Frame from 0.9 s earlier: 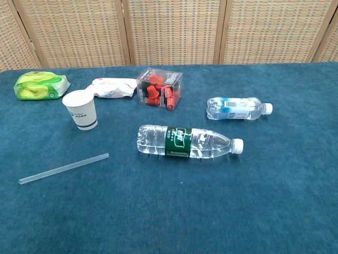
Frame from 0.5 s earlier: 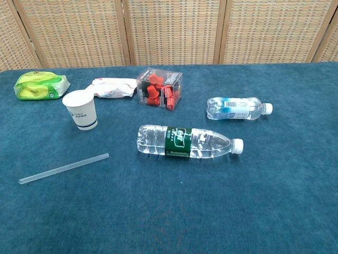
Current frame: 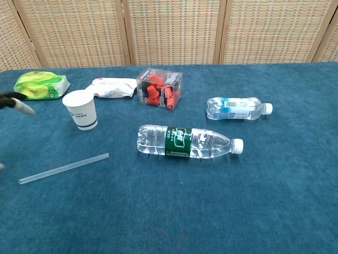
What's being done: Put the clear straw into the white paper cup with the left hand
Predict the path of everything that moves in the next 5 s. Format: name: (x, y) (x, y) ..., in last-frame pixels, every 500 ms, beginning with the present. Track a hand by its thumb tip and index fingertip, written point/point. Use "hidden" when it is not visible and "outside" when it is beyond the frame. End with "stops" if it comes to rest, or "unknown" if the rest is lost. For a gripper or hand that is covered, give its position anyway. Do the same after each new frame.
clear plastic straw: (64, 168) (64, 168) (64, 168) (64, 168) (64, 169) (64, 169) (67, 165) (80, 150) (82, 93) (64, 36) (48, 48)
five-fingered robot hand: (3, 167)/(34, 113) (75, 171)/(91, 139) (90, 164)/(98, 145) (99, 162)/(103, 150) (102, 164)/(105, 153) (104, 165)/(106, 157) (107, 163)/(107, 158) (119, 144)/(119, 140) (114, 67)/(113, 62) (74, 0)/(71, 0) (49, 7)/(45, 2)

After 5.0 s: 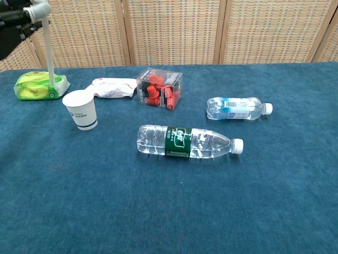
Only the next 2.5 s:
clear plastic straw: (48, 48) (71, 63) (80, 79) (89, 89) (90, 96) (90, 97)
five-fingered robot hand: (49, 7)/(45, 2) (73, 30)/(71, 25) (84, 50)/(82, 46) (88, 60)/(81, 40) (67, 49)/(59, 8) outside

